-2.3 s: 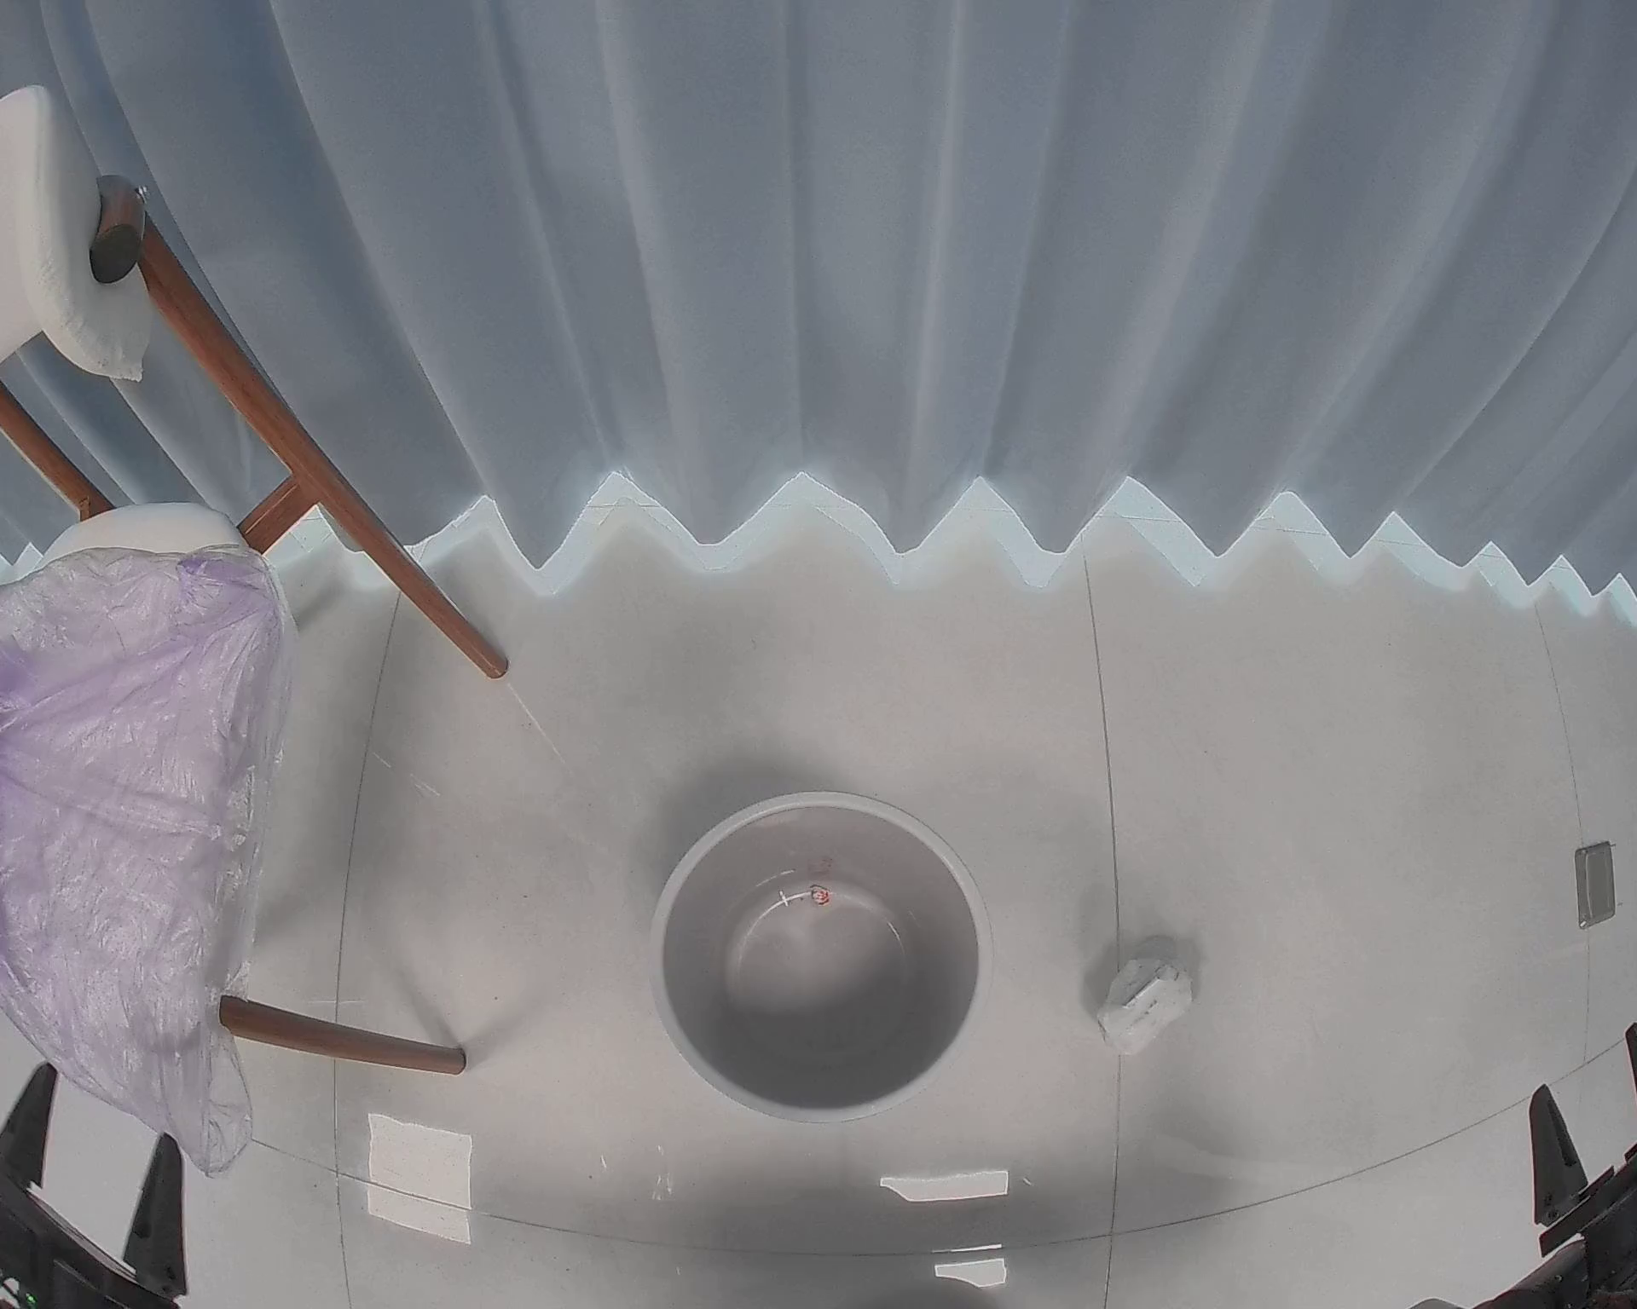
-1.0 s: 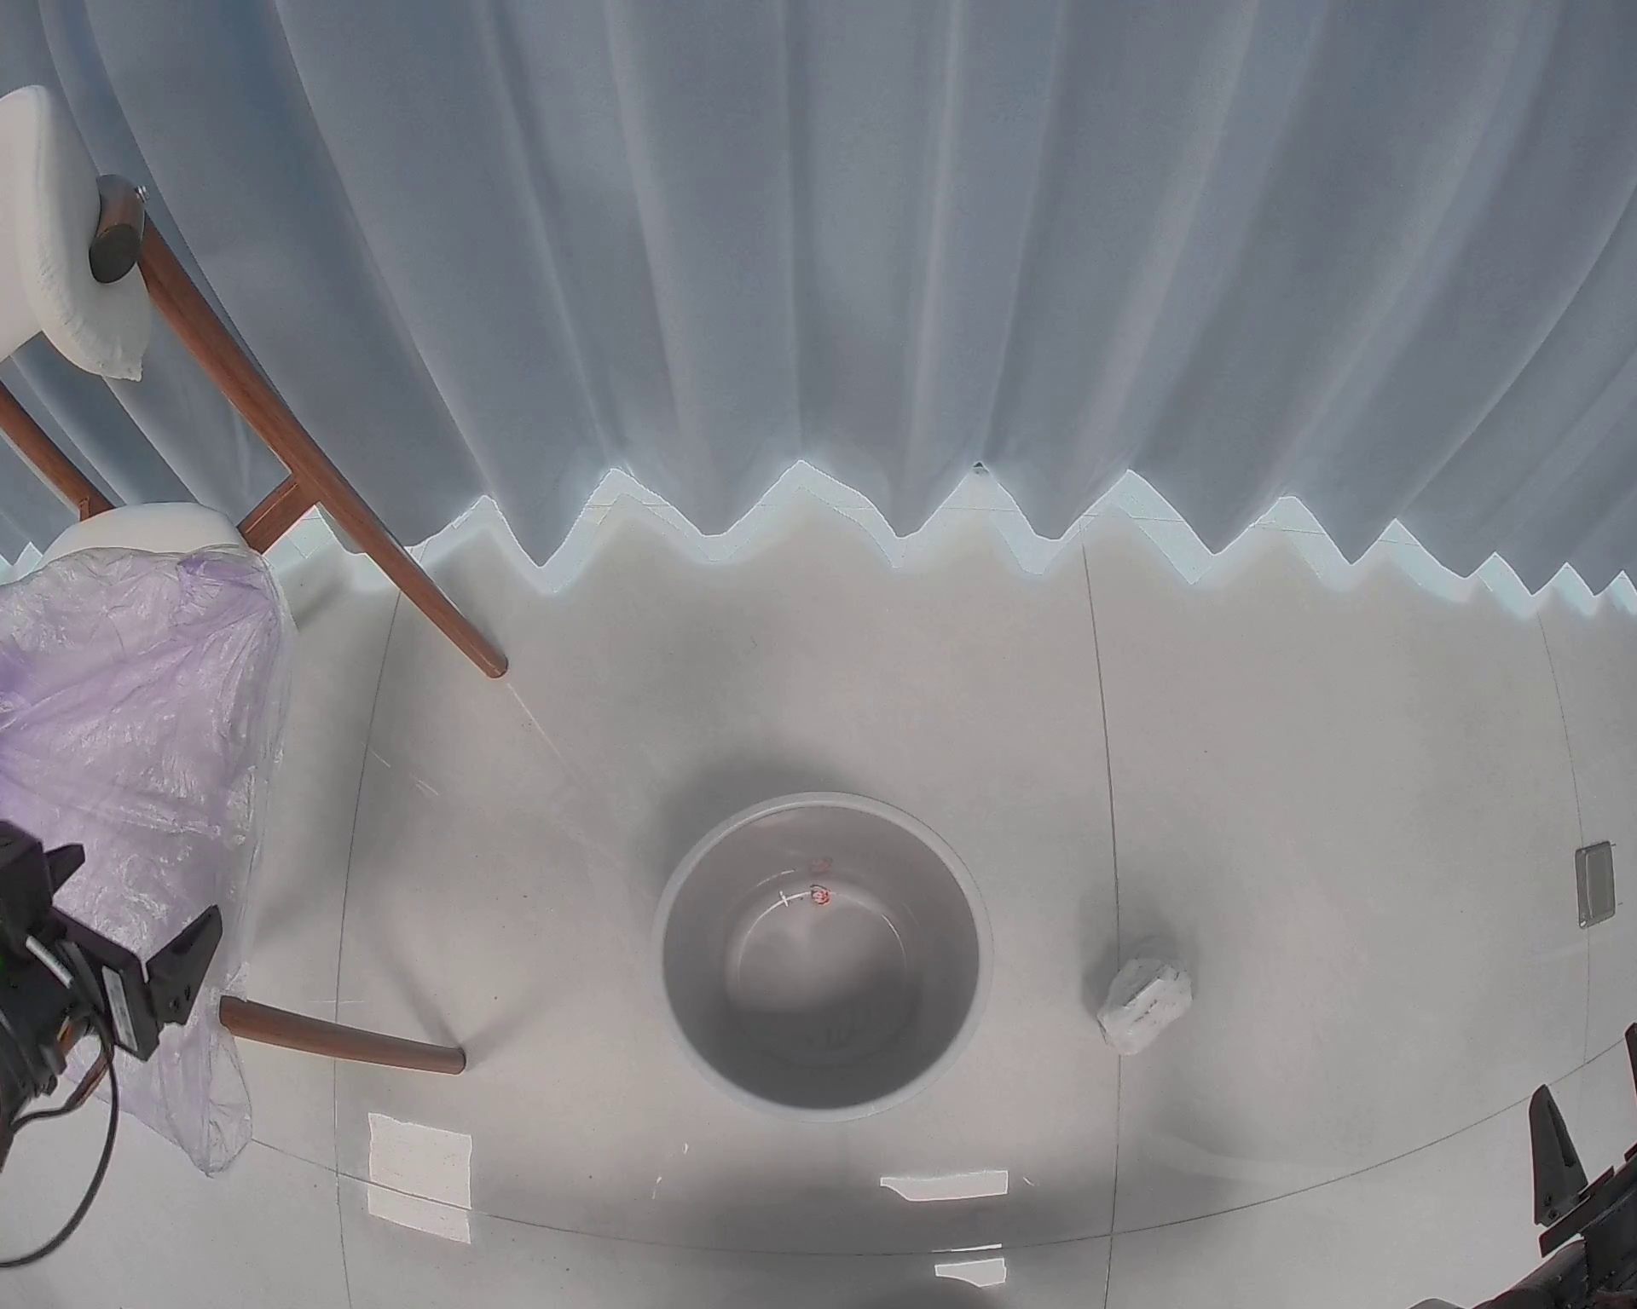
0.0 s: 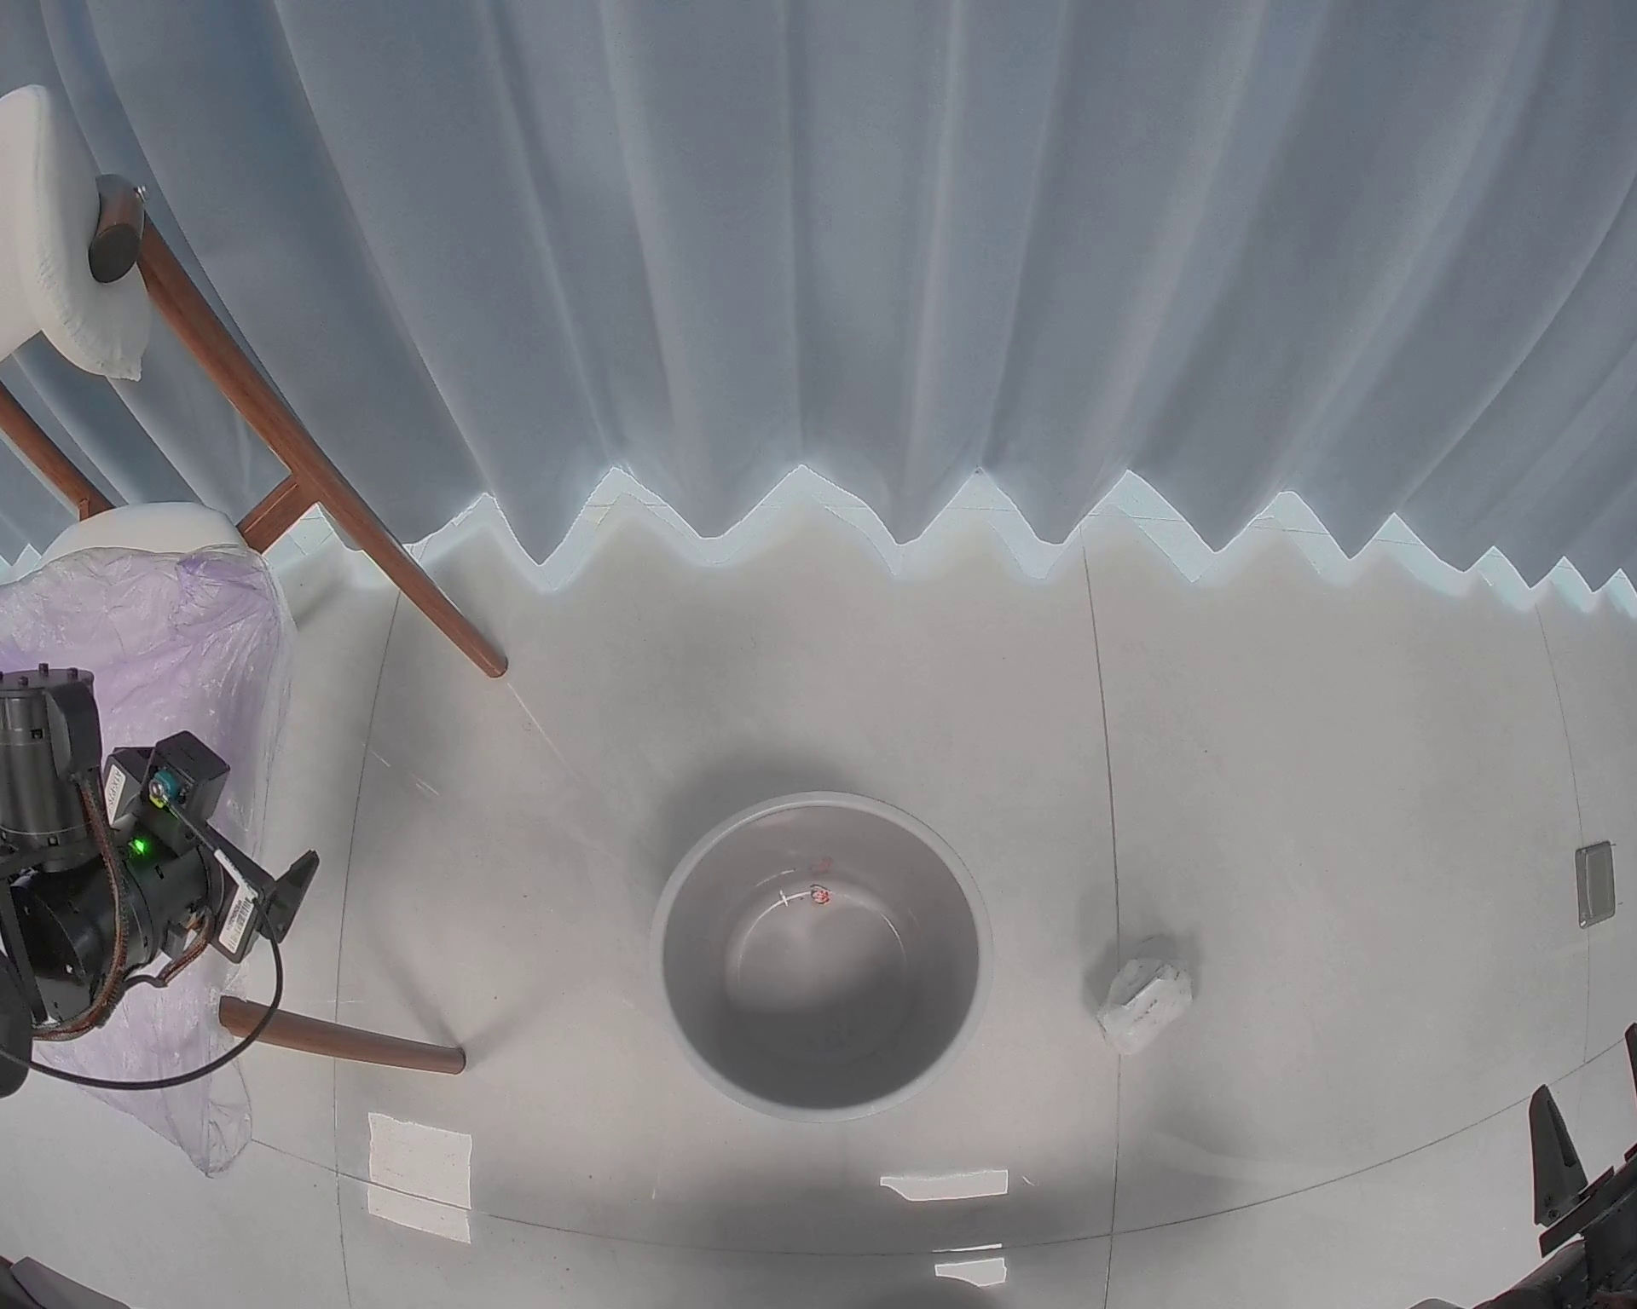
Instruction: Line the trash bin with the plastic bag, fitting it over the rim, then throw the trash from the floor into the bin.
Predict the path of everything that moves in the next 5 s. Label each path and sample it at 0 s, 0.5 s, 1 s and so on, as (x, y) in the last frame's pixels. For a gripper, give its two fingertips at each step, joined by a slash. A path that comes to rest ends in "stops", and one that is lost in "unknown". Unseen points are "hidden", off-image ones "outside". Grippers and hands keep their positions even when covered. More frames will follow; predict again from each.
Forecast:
purple plastic bag: (123, 813) (125, 813) (118, 798) (315, 783) (512, 769) (708, 754) (828, 812) (878, 852) (822, 867) (765, 881) (735, 883)
robot's left gripper: (185, 756)/(304, 855) (197, 784)/(259, 833) (205, 772)/(211, 777) (276, 697)/(281, 700) (487, 750)/(489, 759) (770, 838)/(775, 847) (803, 896)/(810, 901) (853, 1138)/(861, 1145) (808, 1147)/(815, 1155) (676, 806)/(680, 811) (729, 669)/(737, 672)

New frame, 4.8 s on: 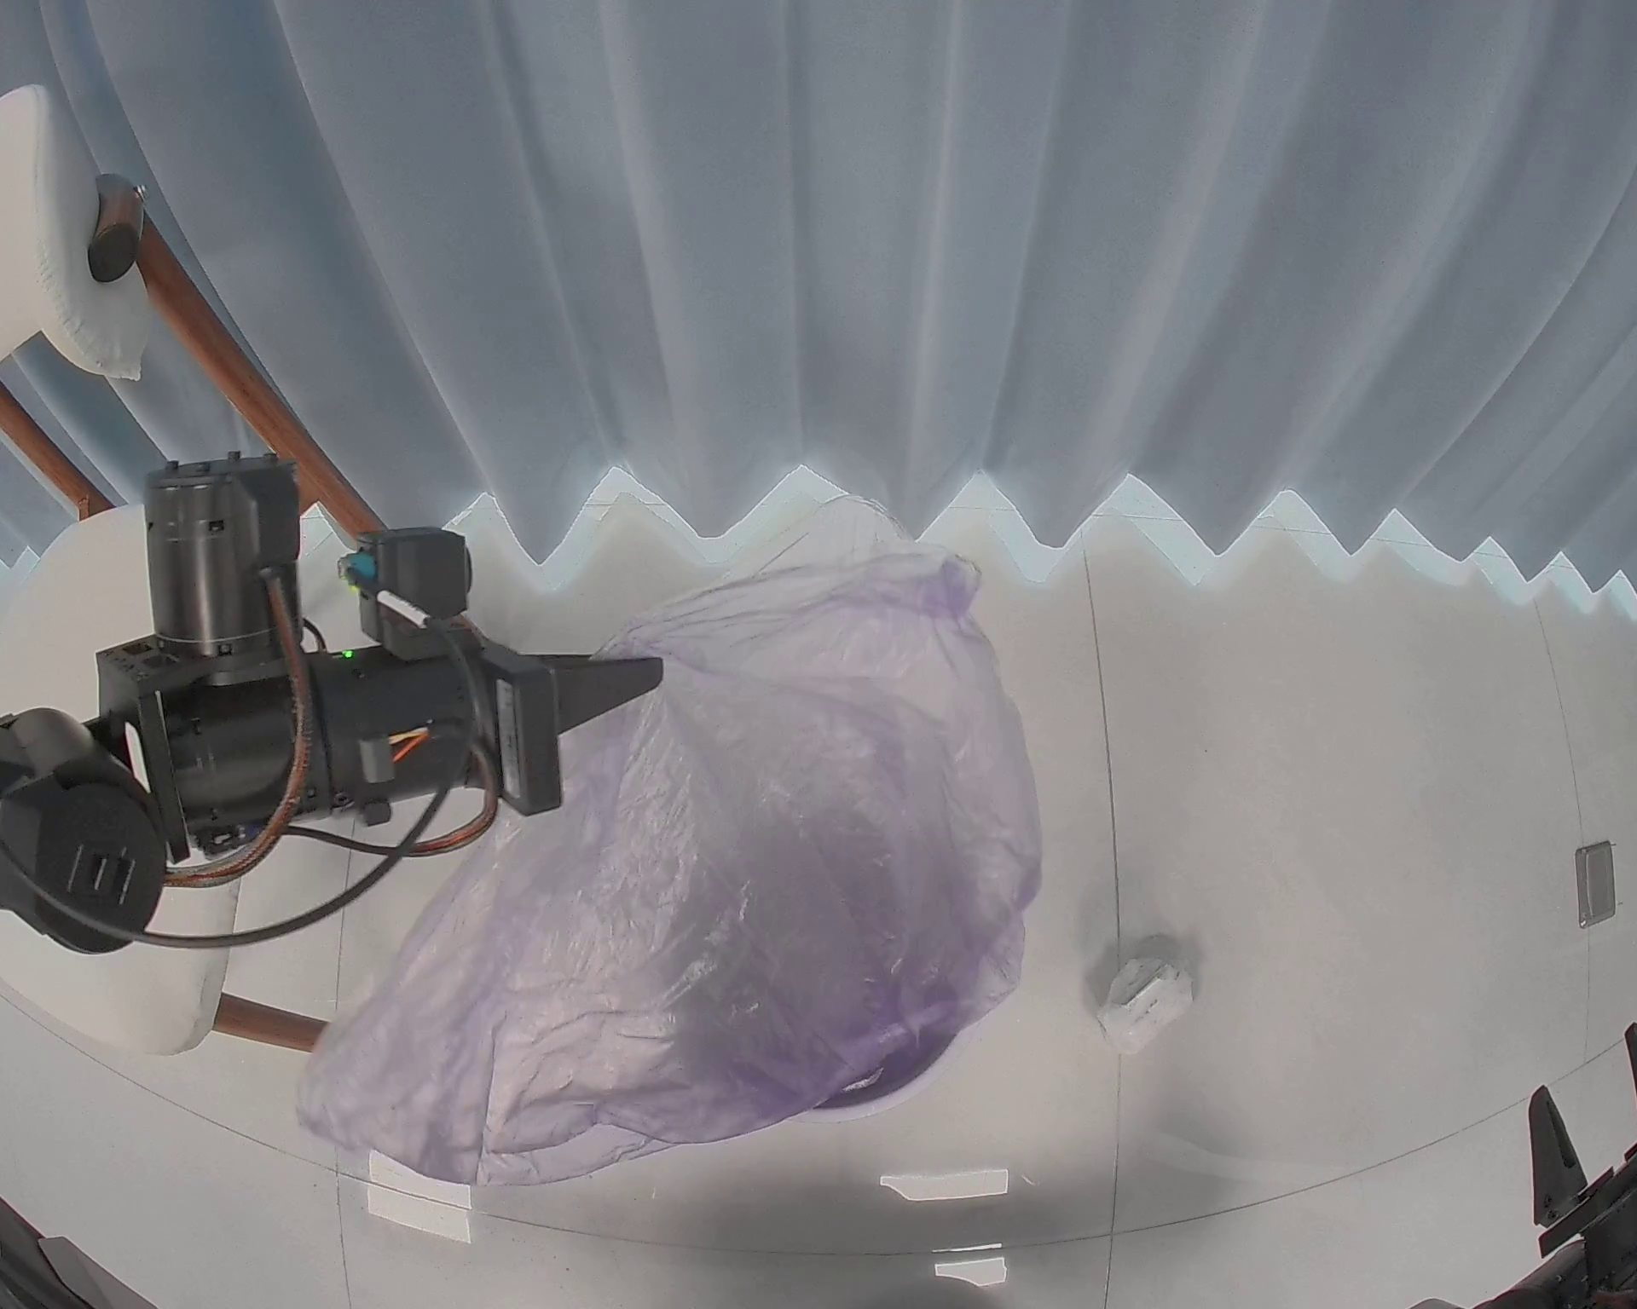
purple plastic bag: (732, 890) (740, 873) (750, 877) (759, 885) (769, 880) (780, 868) (791, 856) (783, 840) (797, 837) stops
robot's left gripper: (654, 664)/(661, 666) (777, 682)/(784, 685) (799, 714)/(806, 719) (806, 732)/(814, 737) (812, 742)/(820, 747) (836, 687)/(843, 692) (837, 661)/(845, 664) (850, 633)/(858, 636) (865, 630)/(873, 633) stops
robot's right gripper: (1542, 1094)/(1629, 1037) (1570, 1021)/outside (1391, 906)/(1475, 859) (1143, 819)/(1196, 803) (950, 746)/(956, 745) (853, 856)/(859, 854) (1050, 803)/(1056, 802) (967, 1020)/(973, 1016) (717, 1122)/(724, 1116) (533, 1123)/(540, 1120) (513, 1004)/(520, 1003)

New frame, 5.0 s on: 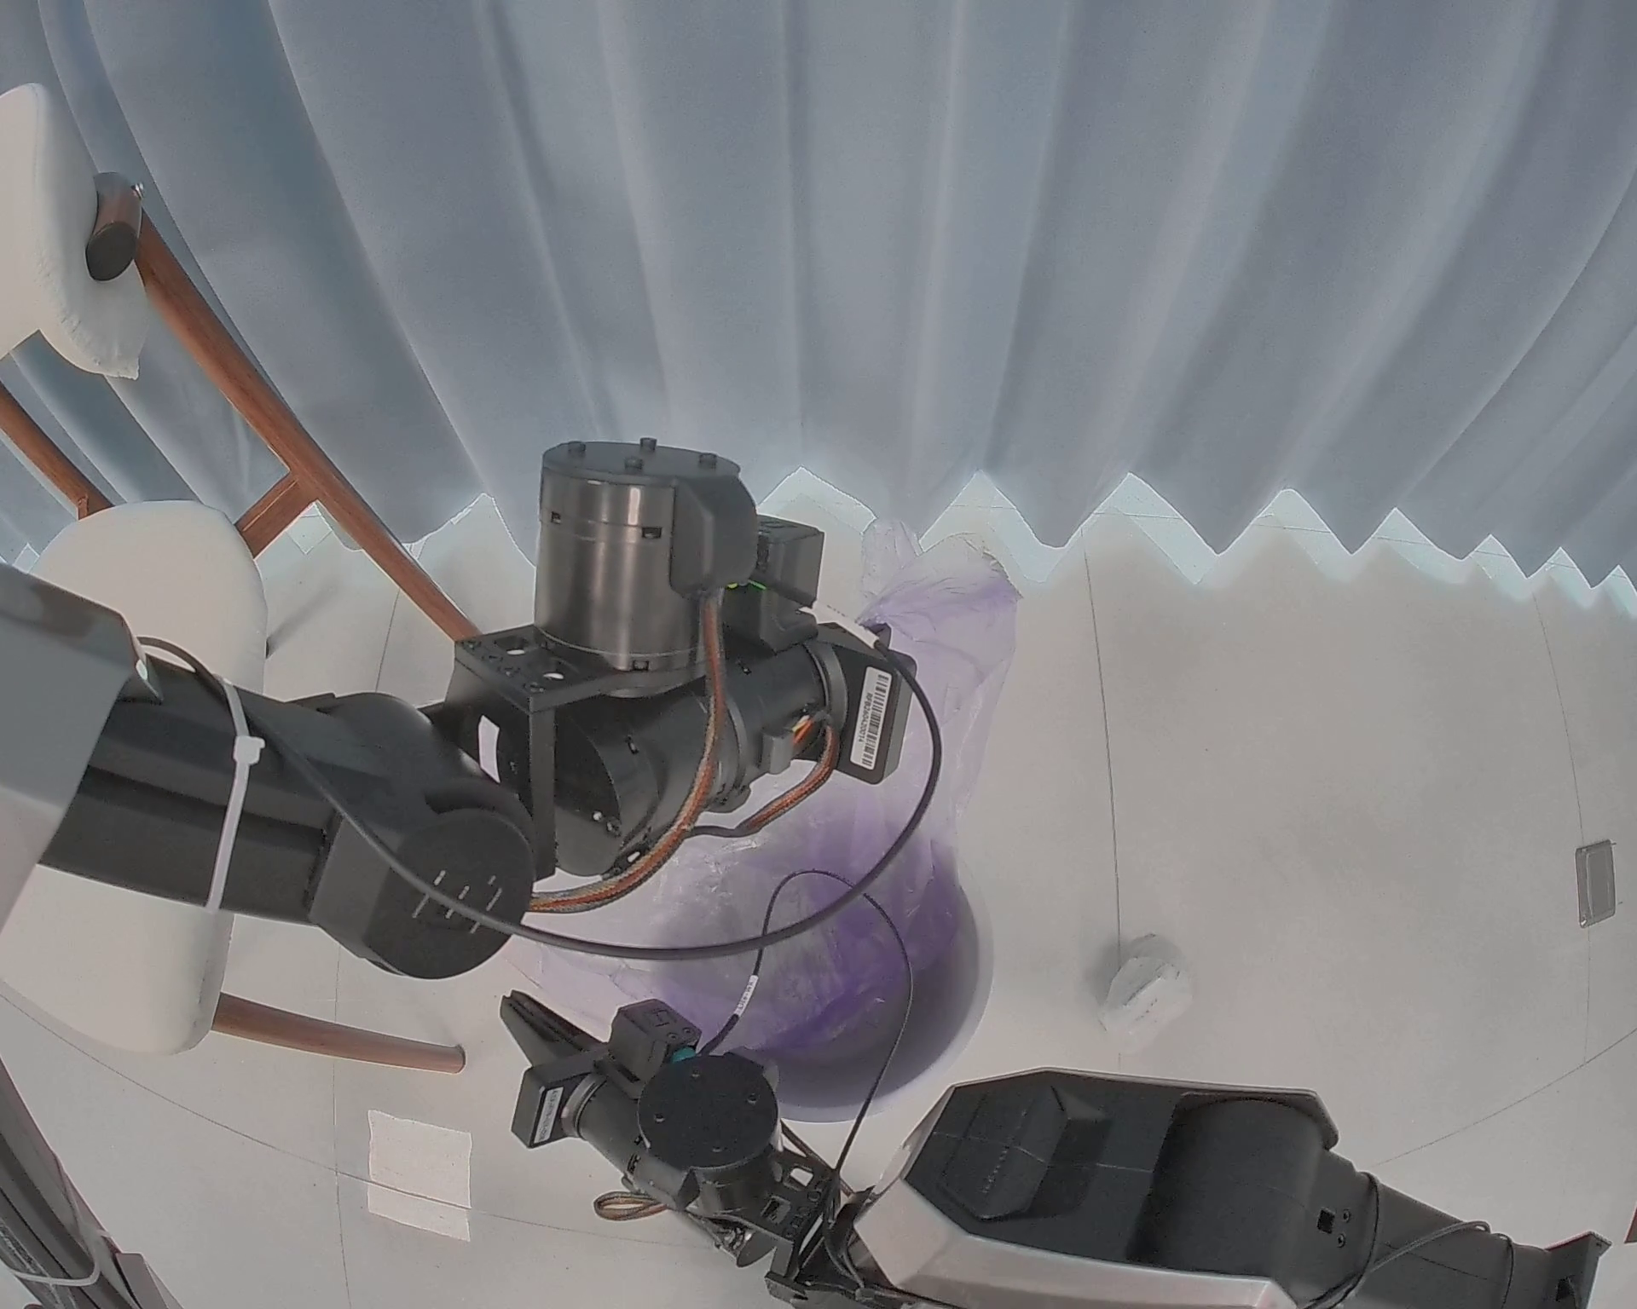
purple plastic bag: (801, 831) (824, 790) (833, 798) (841, 811) (851, 839) (863, 873) (875, 908) (868, 898) (861, 887) (852, 873) (837, 883)
robot's left gripper: (870, 629)/(879, 632) (865, 619)/(874, 622) (872, 664)/(880, 667) (890, 726)/(898, 730) (952, 981)/(959, 987) (923, 1056)/(930, 1062) (909, 1048)/(916, 1054) (897, 1036)/(905, 1042) (877, 1008)/(885, 1013) (860, 984)/(867, 990) (785, 979)/(868, 1042)
robot's right gripper: (513, 1004)/(520, 1003) (679, 862)/(686, 862) (734, 876)/(741, 877) (940, 1001)/(947, 1001) (1181, 873)/(1197, 880) (1162, 928)/(1265, 964) (1163, 952)/(1266, 988) (1082, 943)/(1193, 979) (999, 1013)/(1122, 1038) (989, 987)/(1053, 1002) (987, 940)/(995, 940)

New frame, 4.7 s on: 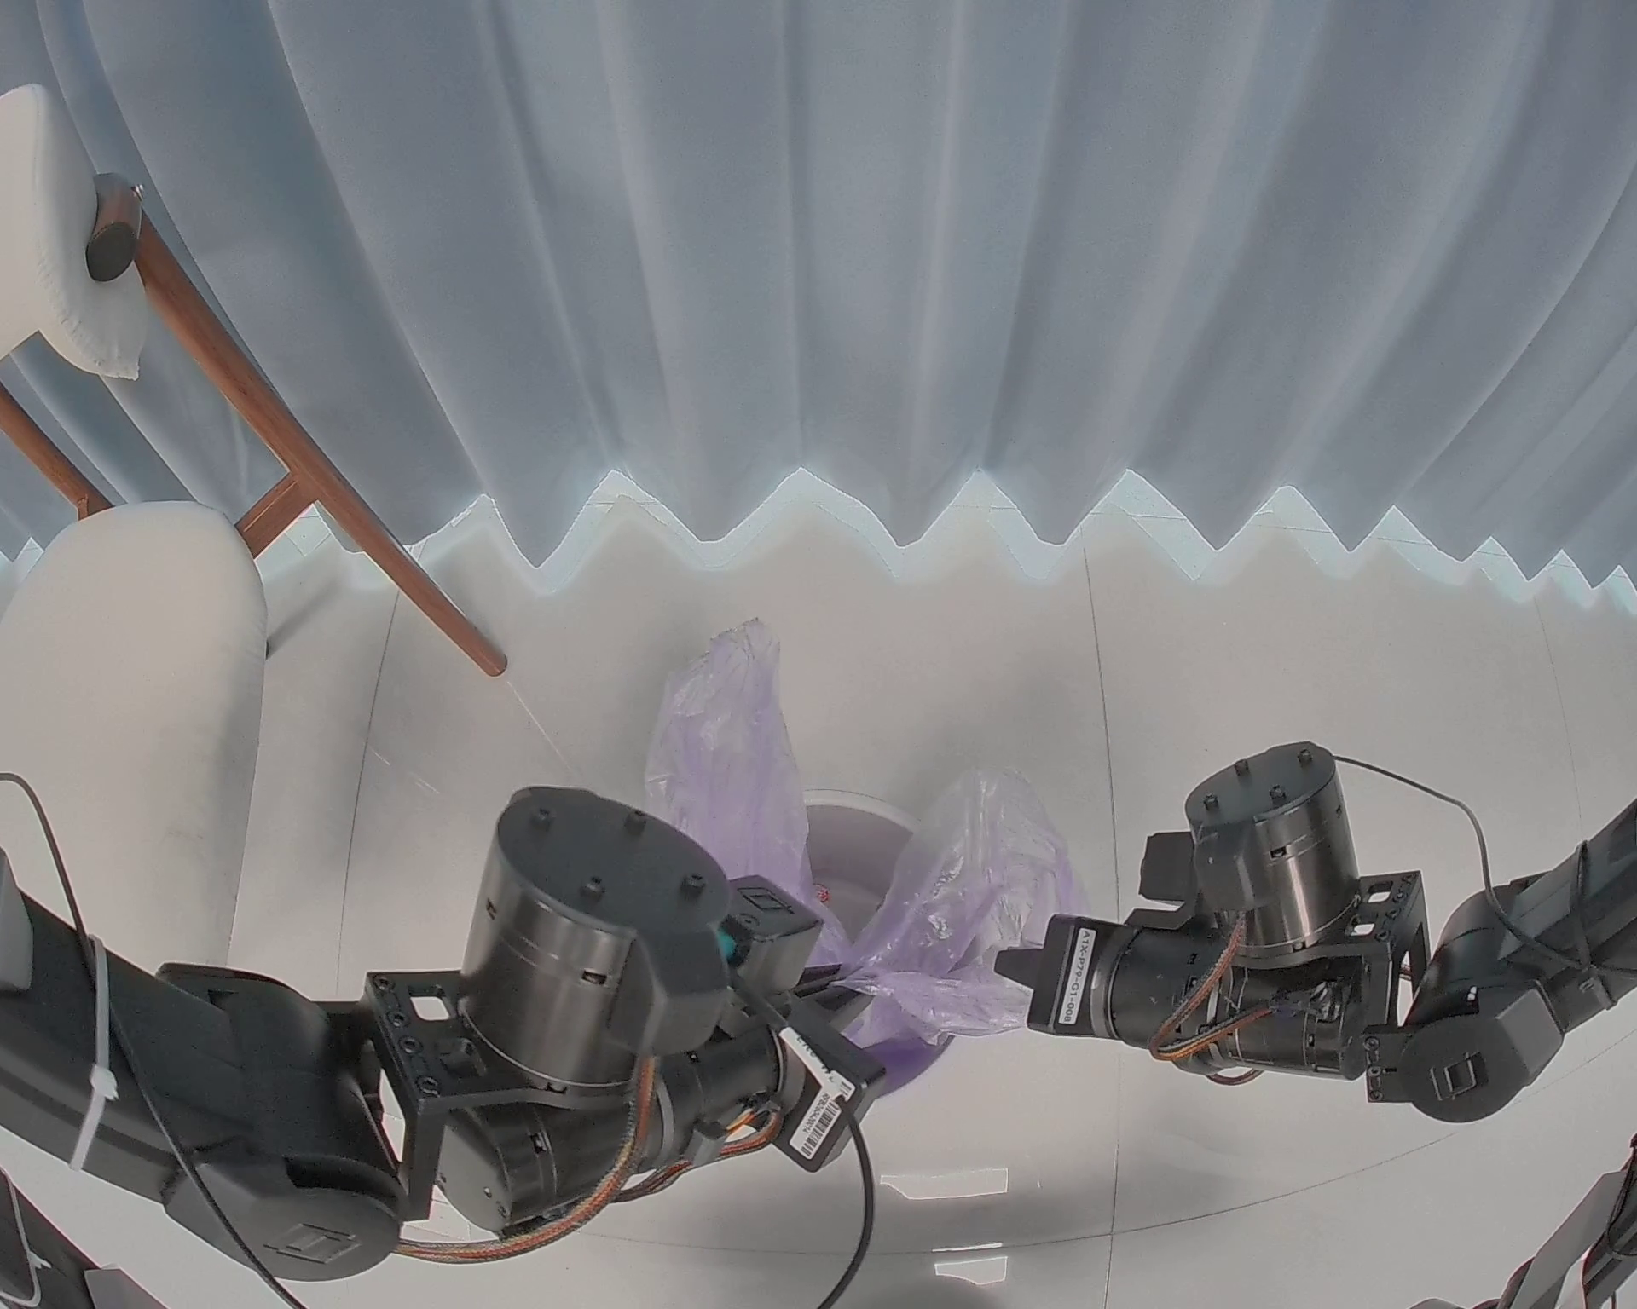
purple plastic bag: (849, 867) (829, 894) (821, 954) (821, 1018) (821, 1039) (821, 1039) (821, 1040) (828, 1030) stops
robot's left gripper: (859, 977)/(867, 983) (723, 945)/(887, 1065) (581, 834)/(743, 933) (633, 636)/(770, 687) (523, 872)/(655, 922) (540, 880)/(675, 923) (579, 896)/(694, 932) (572, 1024)/(579, 1027) (580, 1153)/(586, 1157) (566, 1161)/(572, 1165) (627, 1133)/(634, 1137)
robot's right gripper: (1005, 965)/(1013, 966) (980, 949)/(987, 947) (984, 1038)/(989, 1032) (1000, 1090)/(1006, 1084) (1015, 1092)/(1021, 1086) (1006, 1093)/(1011, 1087) (1004, 1093)/(1010, 1087) (1041, 959)/(1047, 955) (1054, 1025)/(1059, 1021) (1046, 1020)/(1052, 1017) (1034, 988)/(1040, 985)

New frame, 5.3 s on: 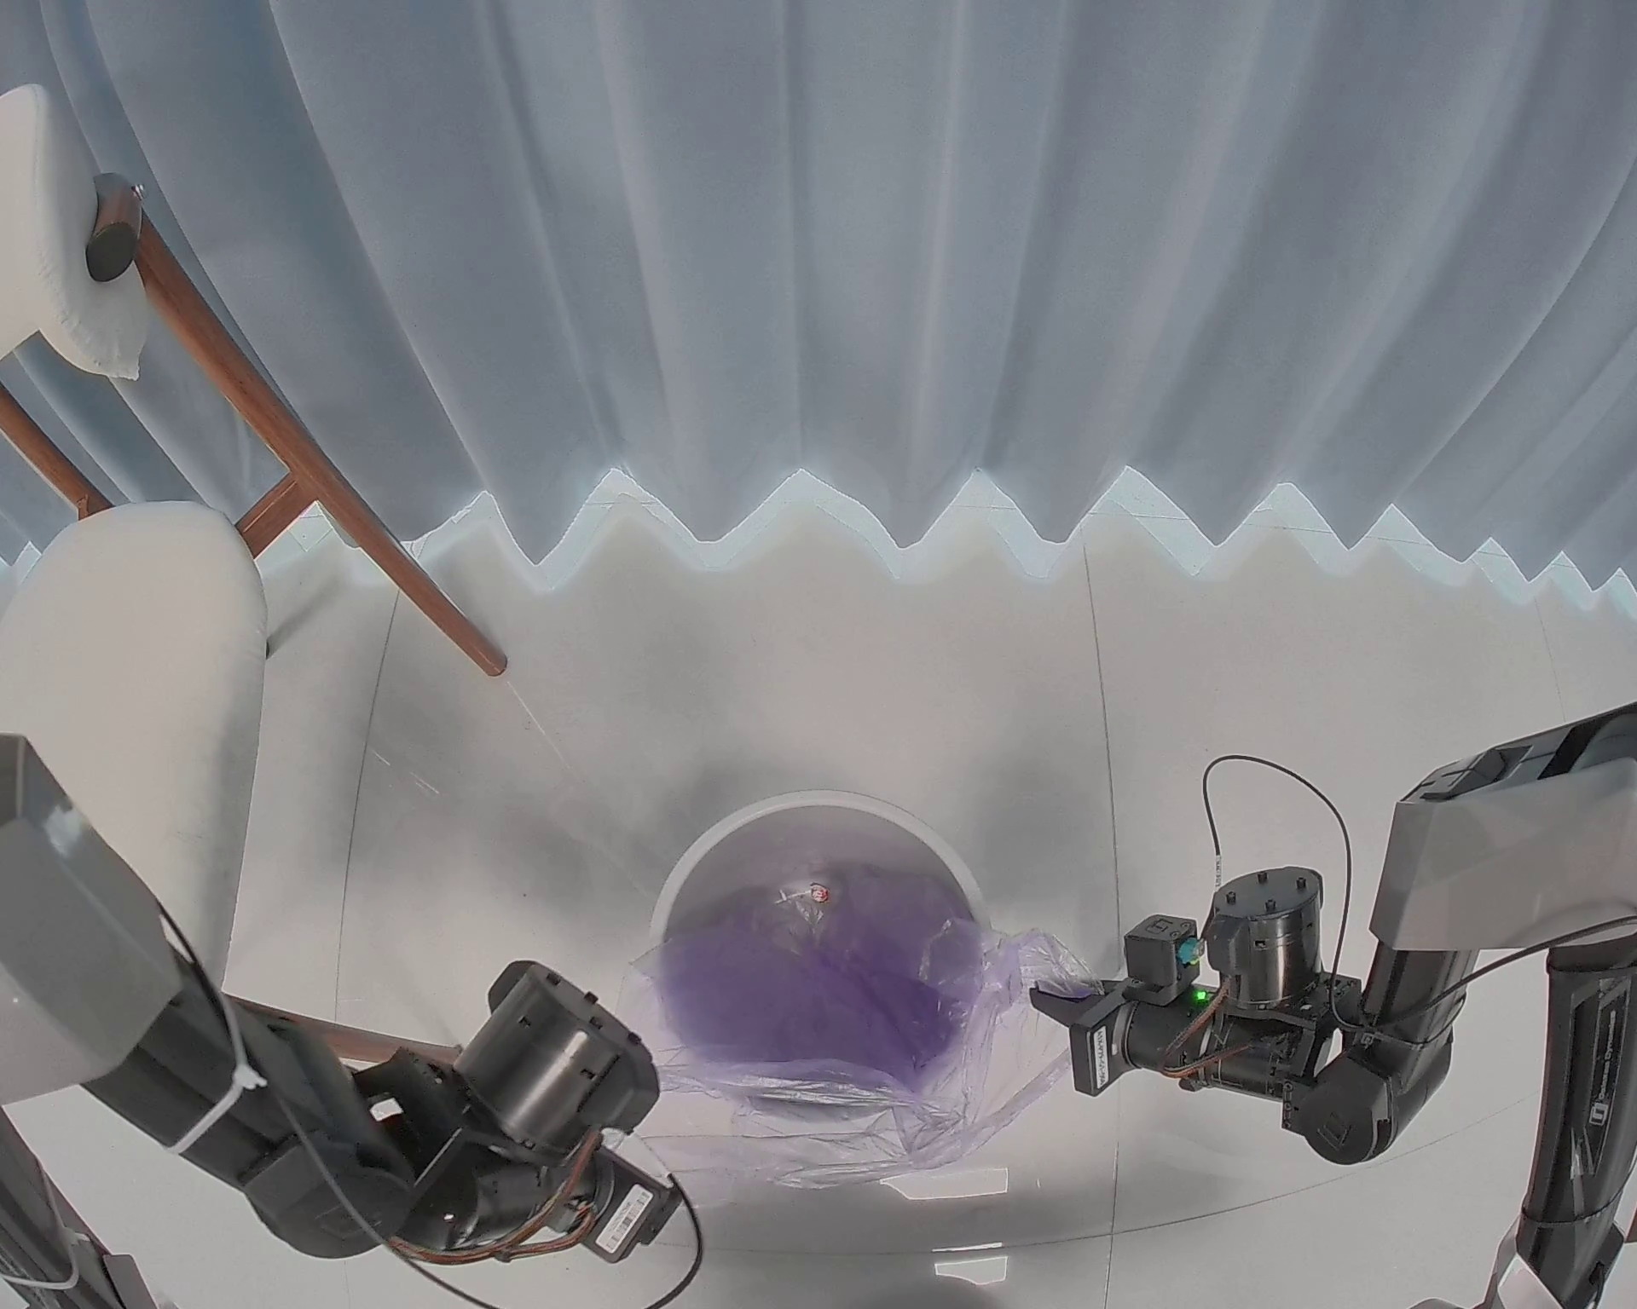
purple plastic bag: (834, 1030) (831, 1030) (831, 1030) (831, 1030) (831, 1029) (829, 1012) (831, 956) (834, 880) (843, 876) (852, 872) (858, 893)
robot's left gripper: (562, 1121)/(671, 1195) (560, 1050)/(699, 1149) (684, 1018)/(816, 1116) (650, 999)/(763, 1106) (660, 1028)/(765, 1139) (688, 1011)/(743, 1061) (699, 814)/(706, 816) (679, 750)/(686, 750) (610, 773)/(616, 772) (597, 896)/(603, 895) (620, 963)/(625, 962)
robot's right gripper: (1039, 1000)/(1044, 996) (1043, 1011)/(1048, 1007) (1042, 1011)/(1047, 1007) (1036, 1012)/(1041, 1008) (1030, 1013)/(1036, 1009) (1025, 1007)/(1030, 1002) (1031, 904)/(1036, 901) (1040, 793)/(1045, 791) (1059, 752)/(1063, 751) (1076, 816)/(1080, 815) (1079, 884)/(1082, 883)

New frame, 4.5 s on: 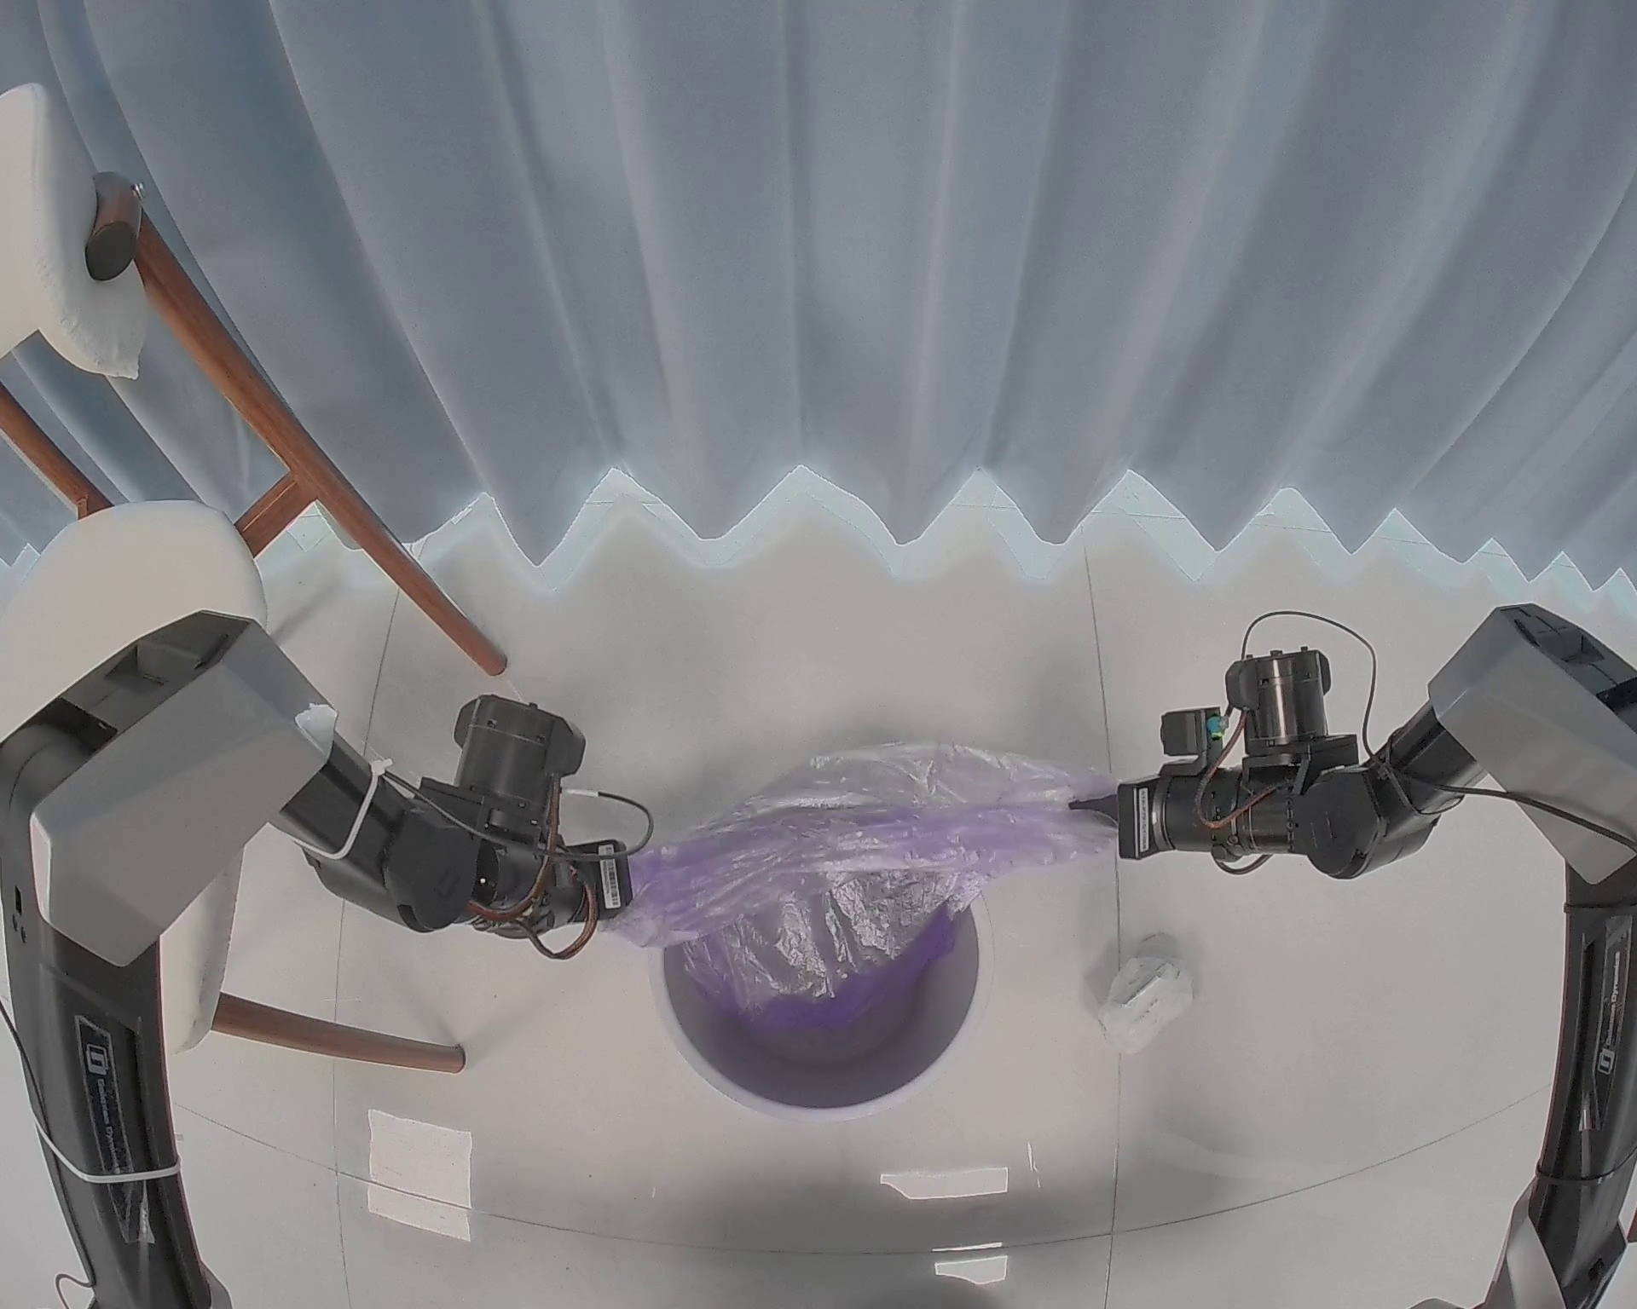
purple plastic bag: (852, 872) (858, 893) (861, 908) (860, 917) (859, 922) (860, 923) (861, 938) (857, 974) (843, 994) (829, 993) (822, 995)
robot's left gripper: (597, 896)/(603, 895) (620, 963)/(625, 962) (622, 965)/(628, 965) (538, 994)/(657, 993) (461, 992)/(587, 984) (639, 987)/(784, 1018) (704, 958)/(819, 1034) (776, 1168)/(781, 1173) (791, 1260)/(795, 1265) (666, 1237)/outside (567, 1222)/outside
robot's right gripper: (1076, 816)/(1080, 815) (1079, 884)/(1082, 883) (1089, 903)/(1093, 901) (1078, 931)/(1137, 890) (1130, 916)/(1201, 909) (1228, 868)/(1293, 900) (1257, 863)/(1317, 893) (1248, 862)/(1306, 888) (1246, 864)/(1304, 890) (1208, 920)/(1279, 933) (1083, 1040)/(1166, 1031)

